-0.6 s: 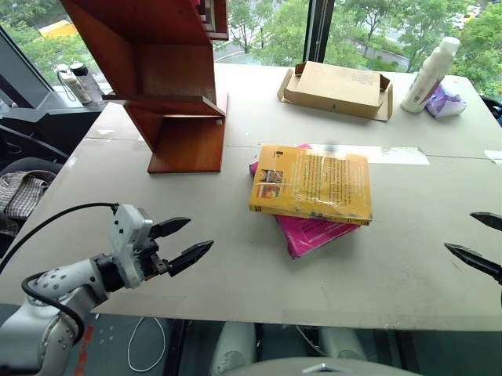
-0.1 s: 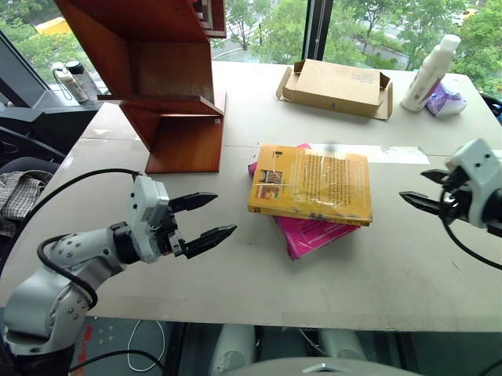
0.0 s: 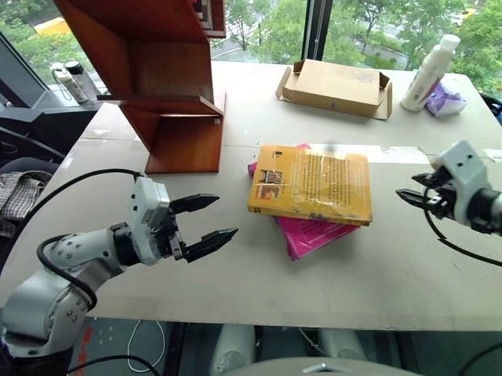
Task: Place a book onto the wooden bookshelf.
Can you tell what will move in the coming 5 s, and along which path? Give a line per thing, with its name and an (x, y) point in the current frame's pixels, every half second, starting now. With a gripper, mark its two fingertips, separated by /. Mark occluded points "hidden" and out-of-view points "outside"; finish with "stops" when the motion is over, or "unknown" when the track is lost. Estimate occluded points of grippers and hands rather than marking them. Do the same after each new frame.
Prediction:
yellow book: (311, 183) (295, 182) (279, 180) (278, 180) (282, 180) (284, 149) (264, 33) (189, 58) (160, 83) stops
left gripper: (220, 197)/(238, 229) (223, 207)/(244, 231) (227, 218)/(249, 232) (240, 213)/(255, 209) (254, 193)/(261, 179) (261, 156)/(266, 142) (250, 43)/(260, 24) (179, 71)/(181, 46) (171, 94)/(171, 71) (204, 139)/(214, 135) (238, 183)/(260, 207)
right gripper: (411, 177)/(395, 191) (379, 180)/(369, 190) (346, 183)/(343, 189) (368, 181)/(359, 203) (388, 181)/(376, 225) (408, 168)/(391, 210) (430, 148)/(411, 180) (419, 126)/(401, 161) (424, 105)/(405, 146) (432, 144)/(411, 179) (439, 186)/(417, 213)

